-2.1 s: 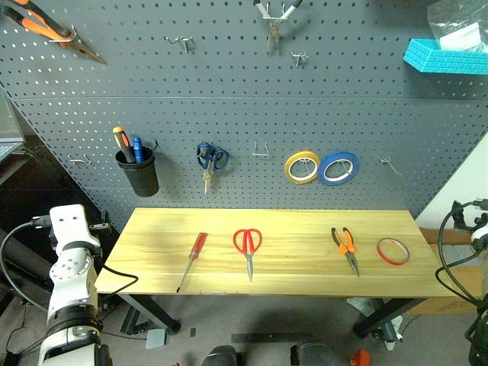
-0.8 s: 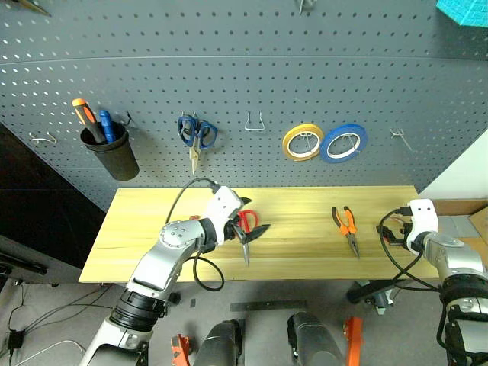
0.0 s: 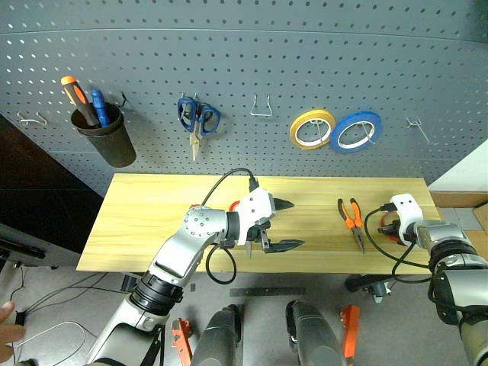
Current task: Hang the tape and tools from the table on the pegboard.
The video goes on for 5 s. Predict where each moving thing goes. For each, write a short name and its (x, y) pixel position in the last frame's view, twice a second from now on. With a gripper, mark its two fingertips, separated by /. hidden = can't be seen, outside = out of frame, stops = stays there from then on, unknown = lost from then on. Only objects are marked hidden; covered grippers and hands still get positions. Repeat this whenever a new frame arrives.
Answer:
red tape roll: (395, 227) (413, 232) (421, 166) (429, 133) (403, 125) (401, 125) (398, 125) (393, 126) (396, 126) (400, 127) (403, 127)
orange and black pliers: (353, 224) (356, 223) (350, 218) (350, 218) (348, 217) (347, 216) (346, 215) (344, 213) (304, 151) (253, 75) (239, 48)
red-handled scissors: (246, 225) (249, 223) (244, 220) (244, 220) stops
red-handled screwdriver: (187, 235) (188, 234) (181, 233) (181, 233) (178, 234) (178, 234) (178, 234) (177, 235) (178, 234) (180, 232) (181, 231)
left gripper: (294, 205)/(305, 242) (307, 201)/(317, 240) (332, 174)/(345, 216) (335, 162)/(349, 203) (293, 156)/(307, 192) (281, 161)/(293, 196) (268, 166)/(281, 199) (253, 163)/(269, 194) (204, 147)/(231, 169) (184, 133)/(216, 153) (193, 137)/(224, 157)
right gripper: (379, 230)/(401, 228) (397, 241)/(404, 242) (398, 179)/(404, 176) (402, 152)/(415, 149) (357, 190)/(394, 186) (347, 205)/(374, 203) (340, 217)/(356, 216) (341, 215)/(348, 214) (300, 164)/(308, 162) (252, 97)/(260, 94) (236, 65)/(244, 63)

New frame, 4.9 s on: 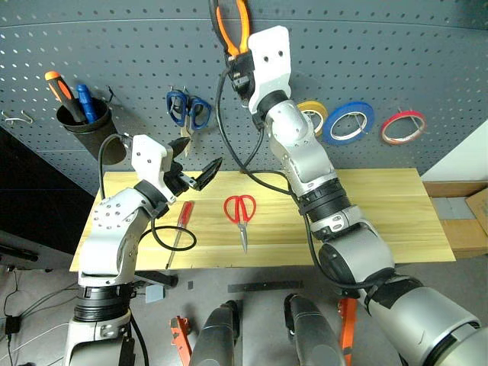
orange and black pliers: (236, 43) (247, 67) (252, 93) stops
red-handled scissors: (241, 218) (240, 218) (240, 218) (239, 218) (239, 218) (239, 218) (242, 220) (210, 200) (186, 141) (182, 129) (181, 132)
left gripper: (191, 138)/(223, 158) (202, 134)/(232, 155) (207, 139)/(237, 159) (208, 201)/(237, 211) (220, 230)/(241, 233) (233, 229)/(243, 230) (234, 229)/(239, 230) (202, 205)/(207, 207) (175, 151)/(181, 153) (169, 141)/(180, 143) (167, 146)/(185, 148)
right gripper: (234, 59)/(242, 57) (244, 88)/(252, 85) (233, 114)/(266, 107) (240, 181)/(268, 160) (246, 218)/(268, 191) (252, 233)/(271, 204) (271, 223)/(291, 197) (282, 199)/(303, 173) (272, 174)/(296, 139) (267, 163)/(292, 128) (263, 159)/(289, 124)

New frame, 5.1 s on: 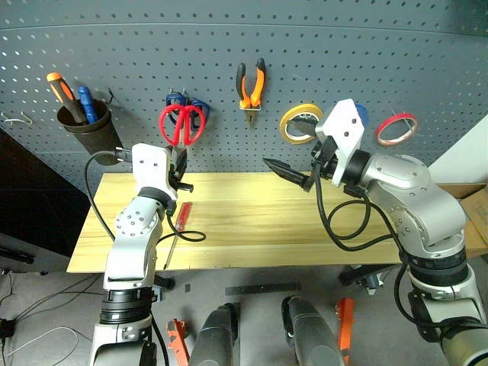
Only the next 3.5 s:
red tape roll: (396, 129) (393, 128) (393, 128) (394, 129) (395, 130) (393, 131) (394, 132) (391, 138)
orange and black pliers: (250, 92) (247, 92) (247, 92) (248, 93) (250, 93) (249, 94) (251, 95) (253, 102)
red-handled screwdriver: (178, 232) (177, 232) (175, 232) (159, 211) (124, 157) (65, 51) (69, 73) hidden
left gripper: (166, 147)/(186, 149) (161, 186)/(195, 188) (162, 215)/(188, 218) (154, 200)/(167, 202) (122, 144)/(131, 145) (58, 36)/(71, 34) (51, 49)/(73, 49) (104, 63)/(153, 76)
right gripper: (262, 159)/(288, 123) (252, 177)/(275, 143) (236, 206)/(257, 174) (227, 202)/(246, 165) (218, 185)/(236, 139) (210, 150)/(231, 102) (204, 141)/(226, 93) (235, 146)/(261, 101)

